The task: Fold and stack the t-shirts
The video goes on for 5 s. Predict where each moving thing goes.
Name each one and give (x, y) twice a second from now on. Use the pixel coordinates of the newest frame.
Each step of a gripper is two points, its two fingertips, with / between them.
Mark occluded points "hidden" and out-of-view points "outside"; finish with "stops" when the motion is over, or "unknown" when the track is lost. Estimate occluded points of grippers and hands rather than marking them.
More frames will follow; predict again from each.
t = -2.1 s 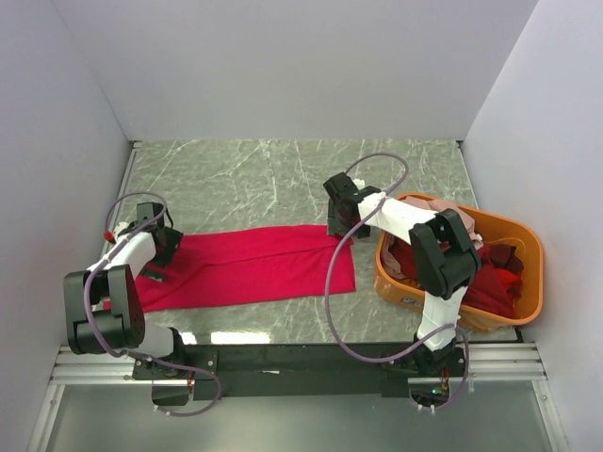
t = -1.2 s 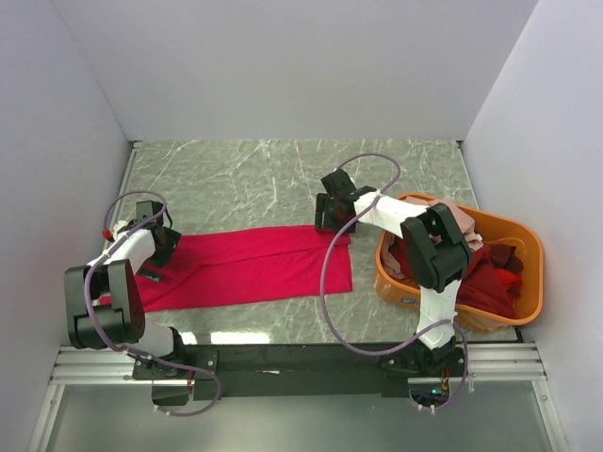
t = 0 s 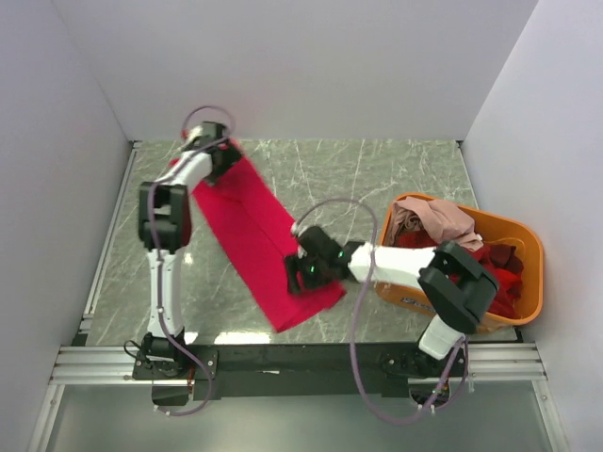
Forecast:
red t-shirt: (258, 235) (267, 231) (273, 227) (273, 227) (273, 227) (273, 228) (274, 223) (273, 209) (271, 197) stops
robot's left gripper: (220, 181)/(239, 162) (266, 164)/(283, 147) (251, 142)/(272, 125) (242, 243)/(267, 227) (239, 313)/(260, 297) (251, 307)/(251, 307) (246, 310)/(246, 310) (246, 247)/(246, 247) (245, 207)/(245, 207) (245, 196)/(245, 196) (244, 195)/(253, 189)
robot's right gripper: (289, 293)/(308, 286) (278, 326)/(294, 315) (268, 294)/(285, 282) (304, 294)/(323, 288) (309, 308)/(327, 304) (312, 312)/(315, 312) (315, 310)/(315, 310) (303, 242)/(303, 242) (299, 209)/(299, 209) (299, 196)/(299, 196) (302, 191)/(304, 192)

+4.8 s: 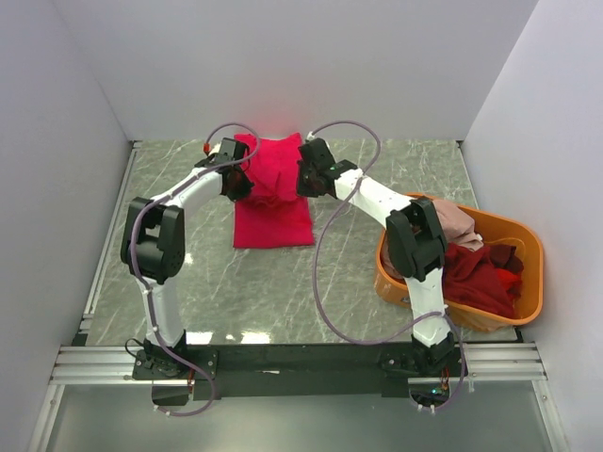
red t-shirt: (271, 193) (272, 193) (272, 193) (272, 193) (272, 197) (274, 226) (271, 229) (267, 222) (262, 216) (261, 212) (261, 211)
robot's left gripper: (248, 195)/(248, 195) (234, 192)/(259, 176) (223, 241)/(247, 225) (229, 249)/(243, 238) (238, 239)/(238, 239) (240, 279)/(240, 279) (243, 282)/(243, 282) (221, 228)/(221, 228) (216, 195)/(216, 195) (221, 178)/(221, 178) (209, 195)/(233, 178)
robot's right gripper: (299, 193)/(299, 193) (294, 182)/(313, 184) (304, 228)/(322, 229) (306, 240)/(318, 241) (309, 247)/(309, 247) (321, 269)/(321, 269) (327, 258)/(327, 258) (313, 213)/(313, 213) (306, 193)/(306, 193) (303, 177)/(303, 177) (301, 172)/(317, 178)

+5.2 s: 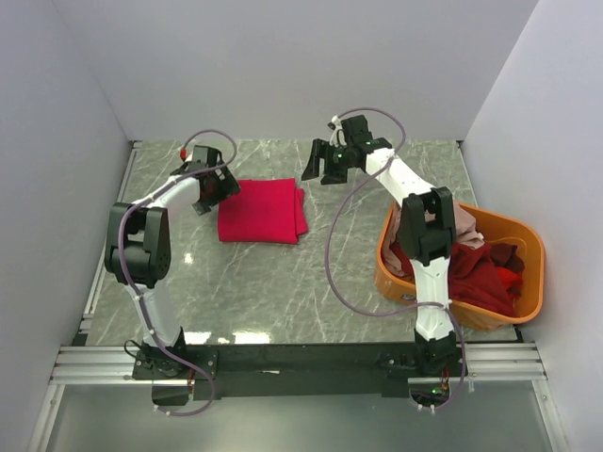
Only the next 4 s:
red t-shirt: (261, 211) (261, 211) (255, 207) (210, 191) (172, 177) (167, 174) stops
robot's left gripper: (211, 209)/(236, 194) (222, 218)/(237, 210) (228, 209)/(229, 208) (177, 183)/(177, 183) (145, 166)/(146, 166) (122, 165)/(150, 162) (175, 149)/(207, 135) (206, 254)/(234, 234) (174, 275)/(199, 248)
robot's right gripper: (302, 179)/(319, 183) (302, 182)/(321, 182) (321, 198)/(342, 197) (333, 198)/(355, 197) (334, 200)/(357, 197) (335, 198)/(358, 197) (342, 205)/(366, 205) (347, 233)/(370, 232) (346, 232)/(368, 232)

